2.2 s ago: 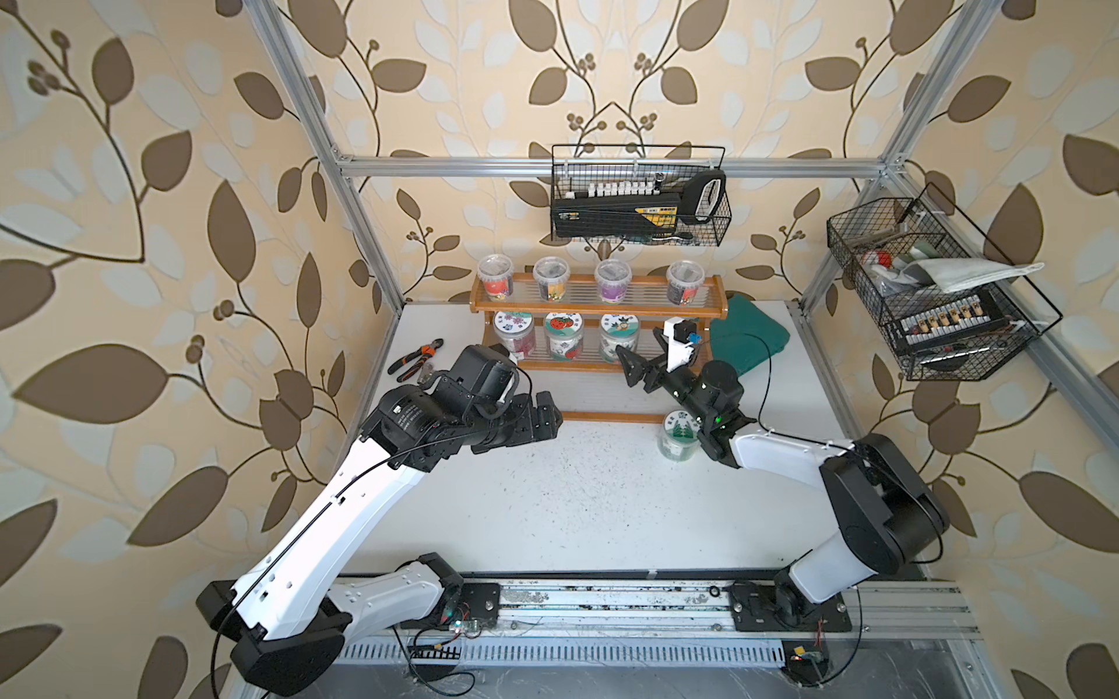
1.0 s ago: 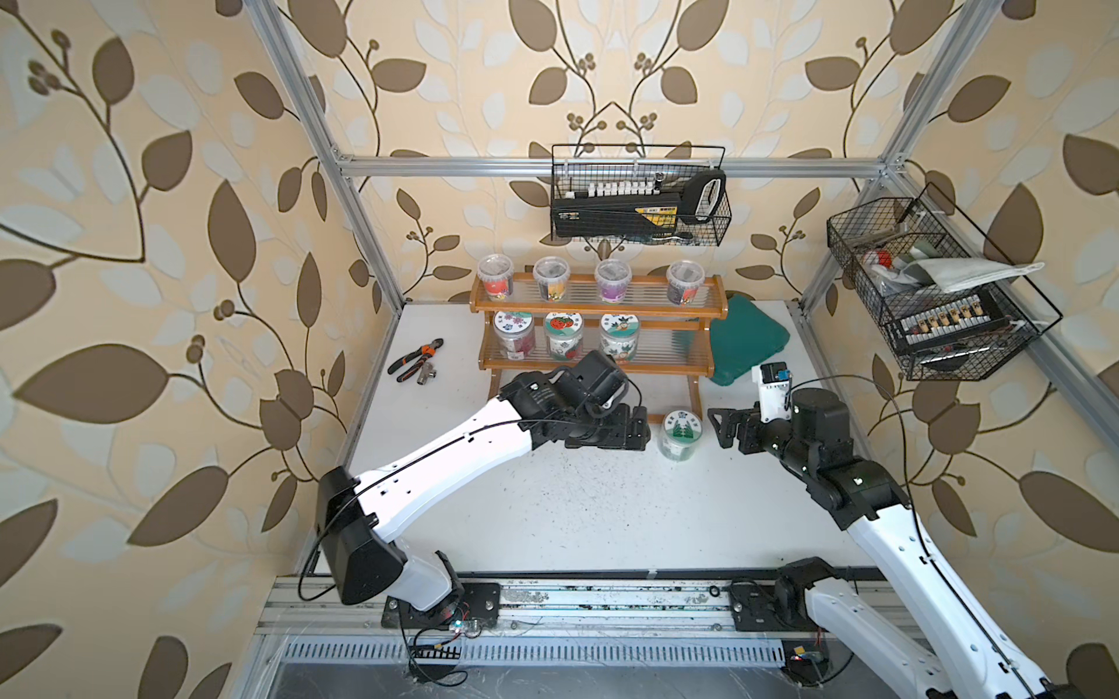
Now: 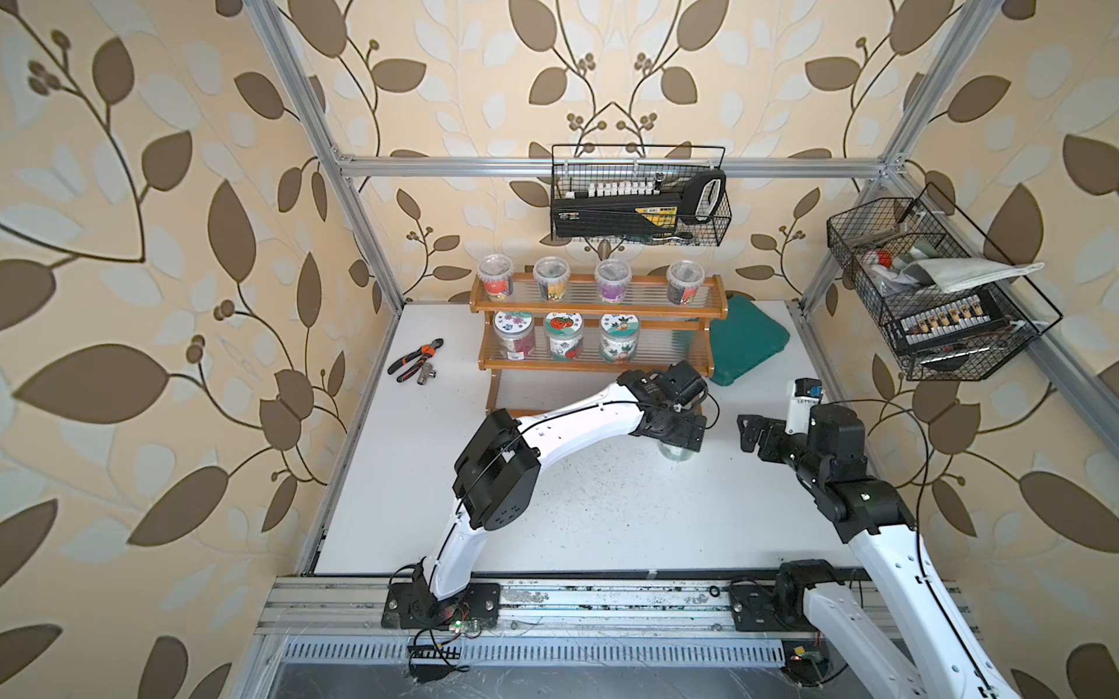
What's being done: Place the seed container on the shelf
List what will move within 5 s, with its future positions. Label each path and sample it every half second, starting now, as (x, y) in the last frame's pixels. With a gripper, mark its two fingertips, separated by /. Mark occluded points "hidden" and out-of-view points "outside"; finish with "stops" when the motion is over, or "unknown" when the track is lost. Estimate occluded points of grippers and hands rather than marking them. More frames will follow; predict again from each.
clear seed container with green and white lid: (678, 435) (678, 435) (678, 435) (668, 432) (659, 428) (649, 425) (610, 428) hidden hidden hidden (612, 442)
robot's left gripper: (653, 429)/(698, 440) (660, 426)/(704, 439) (665, 423)/(707, 439) (664, 426)/(706, 443) (656, 432)/(692, 447) (622, 418)/(665, 428) (587, 424)/(632, 430) (569, 426)/(616, 429) (574, 435)/(621, 438) (584, 437)/(630, 440) (589, 439)/(635, 444)
robot's right gripper: (740, 418)/(787, 425) (740, 416)/(787, 422) (739, 417)/(785, 424) (740, 416)/(787, 423) (737, 416)/(782, 422) (710, 411)/(742, 404) (654, 454)/(672, 419) (605, 479)/(629, 431) (596, 466)/(627, 419) stops

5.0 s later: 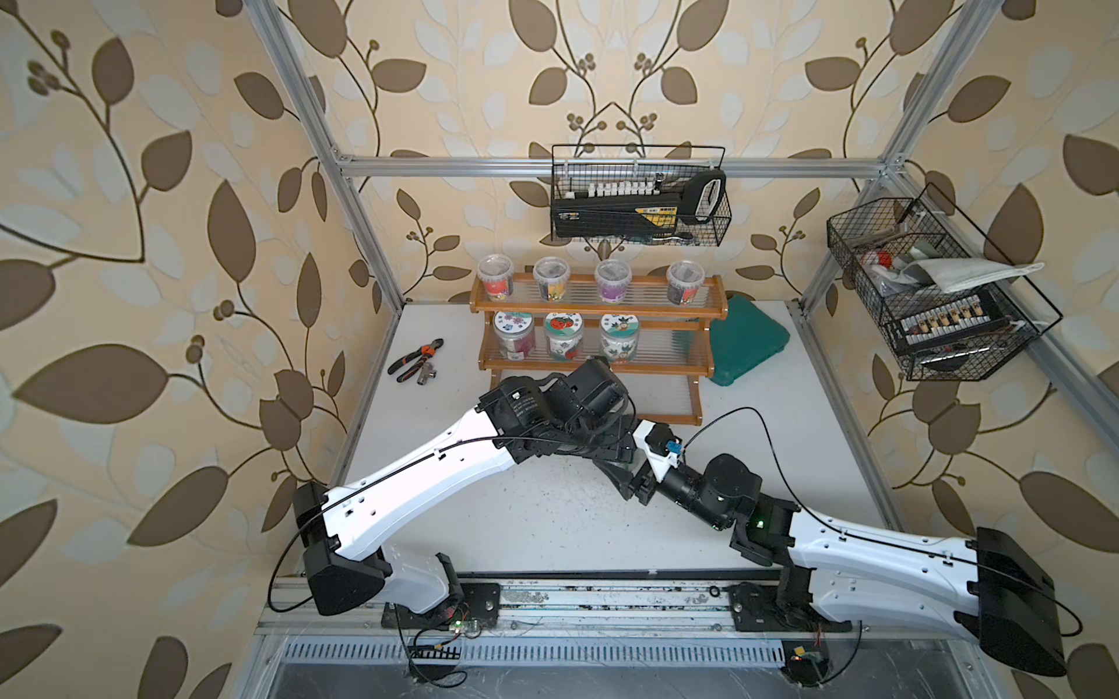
clear seed container with green and white lid: (612, 442) (615, 442) (617, 442) (642, 409) (666, 372) (682, 352) (685, 342) stops
robot's left gripper: (589, 439)/(635, 444) (587, 433)/(640, 440) (549, 419)/(602, 420) (528, 416)/(582, 415) (522, 417)/(576, 415) (518, 414)/(571, 412) (516, 414)/(569, 411) stops
robot's right gripper: (596, 457)/(622, 422) (597, 459)/(622, 423) (601, 463)/(627, 428) (626, 421)/(655, 398) (649, 381)/(679, 365) (668, 352)/(698, 343) (671, 340)/(700, 333) stops

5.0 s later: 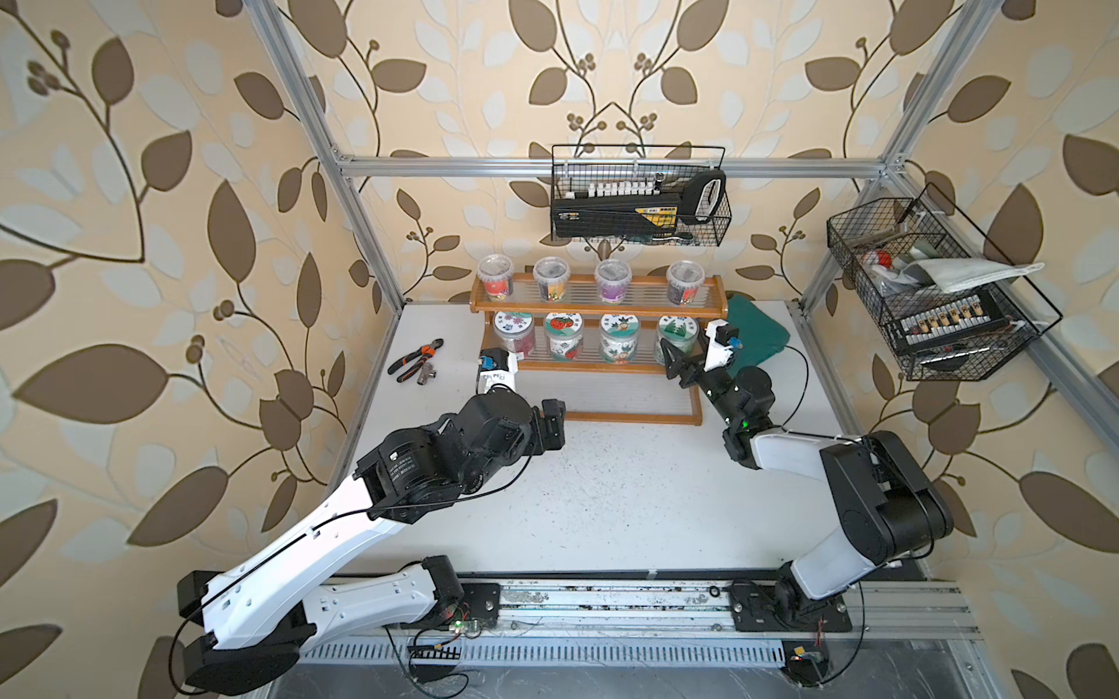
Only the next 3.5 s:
robot's left gripper: (509, 411)/(563, 407) (507, 411)/(561, 408) (506, 412)/(559, 409) (486, 393)/(540, 387) (447, 396)/(497, 387) (407, 415)/(453, 398) (405, 431)/(447, 414) (418, 418)/(460, 406)
robot's right gripper: (663, 340)/(696, 331) (666, 340)/(694, 333) (671, 340)/(703, 331) (688, 362)/(727, 351) (710, 392)/(755, 389) (737, 411)/(783, 417) (735, 407)/(779, 413) (720, 393)/(761, 391)

